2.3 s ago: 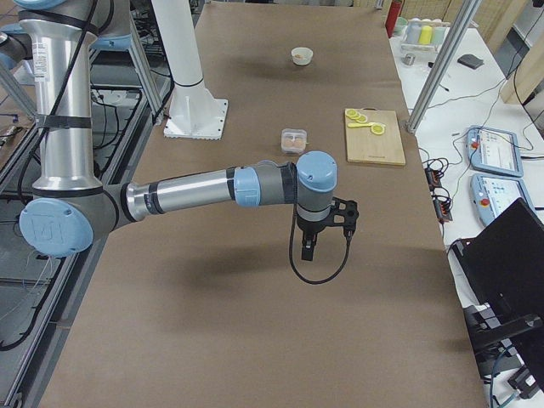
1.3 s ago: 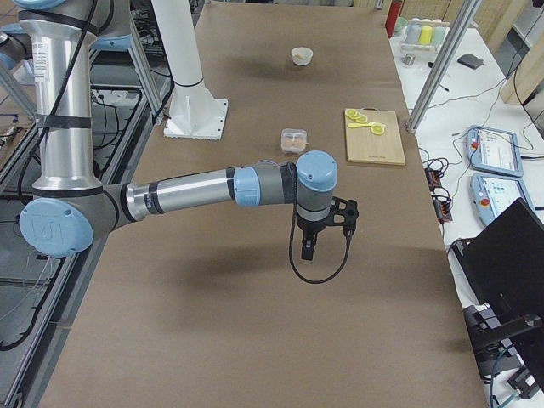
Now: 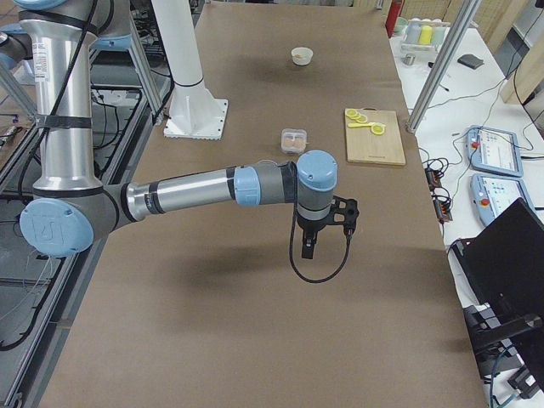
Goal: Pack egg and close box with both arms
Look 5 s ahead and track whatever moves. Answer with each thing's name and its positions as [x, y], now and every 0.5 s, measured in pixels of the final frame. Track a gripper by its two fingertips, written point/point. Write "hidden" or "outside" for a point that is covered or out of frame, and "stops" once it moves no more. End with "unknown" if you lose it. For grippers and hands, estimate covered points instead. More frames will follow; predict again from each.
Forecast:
robot's left gripper: outside [309, 12]/[310, 17] [306, 32]/[307, 39] [303, 43]/[302, 50] [303, 48]/[302, 54] [302, 52]/[300, 58] [301, 54]/[299, 60] stops

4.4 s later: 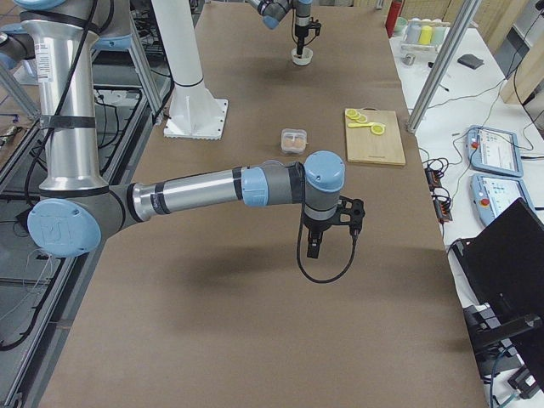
brown egg: [300, 57] [300, 57] [300, 57] [300, 57] [299, 57] [302, 53] [307, 47] [310, 46] [308, 71] [307, 95] [303, 115]
robot's left gripper: [299, 58]/[298, 63] [300, 58]/[298, 64] [299, 58]/[298, 63] [298, 58]/[297, 64] [298, 60]/[297, 64] [295, 54]/[294, 58] [296, 44]/[295, 47] [313, 47]/[313, 49] [313, 73]/[313, 74] [307, 101]/[307, 102] [306, 117]/[305, 118]

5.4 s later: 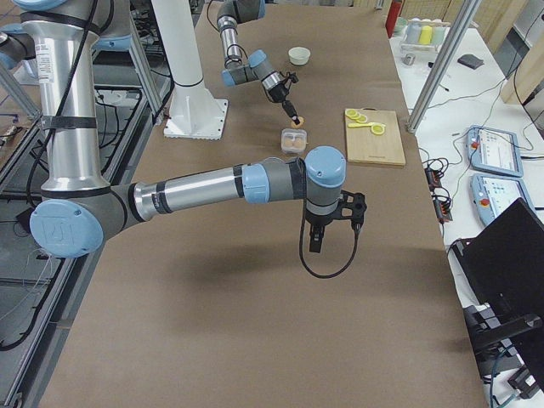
brown egg: [298, 122] [297, 125] [297, 130] [298, 136] [298, 136] [298, 136] [298, 136] [298, 136] hidden hidden hidden
robot's left gripper: [299, 124]/[299, 125] [298, 127]/[297, 129] [298, 129]/[297, 131] [297, 127]/[296, 130] [298, 125]/[297, 128] [314, 114]/[315, 117] [321, 84]/[322, 88] [318, 58]/[320, 62] [316, 49]/[319, 52] stops
robot's right gripper: [319, 219]/[315, 247] [319, 219]/[316, 247] [320, 218]/[317, 247] [320, 218]/[317, 247] [320, 218]/[317, 247] [319, 212]/[316, 240] [322, 198]/[320, 227] [323, 186]/[322, 210] [316, 180]/[316, 190] [301, 169]/[301, 169] [297, 153]/[297, 153]

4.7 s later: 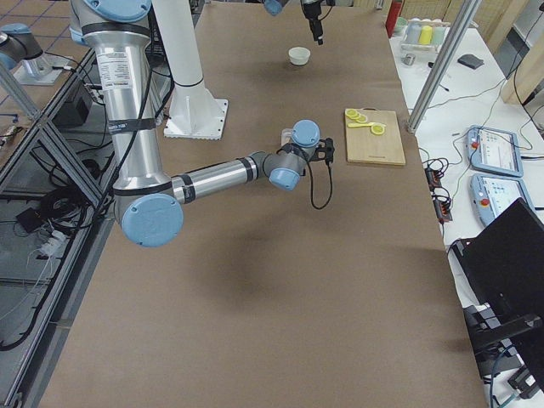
robot's left gripper: [315, 44]/[319, 48] [315, 45]/[319, 49] [316, 46]/[320, 50] [316, 46]/[320, 50] [319, 39]/[323, 42] [322, 18]/[324, 22] outside/[324, 3] outside outside outside outside
robot's right gripper: [299, 163]/[299, 163] [296, 149]/[296, 149] [294, 137]/[294, 137] [297, 124]/[297, 124] [311, 120]/[311, 120] [330, 150]/[330, 150] [334, 190]/[334, 208] [322, 228]/[324, 254] [311, 246]/[311, 274] [312, 247]/[310, 276] [310, 242]/[306, 271]

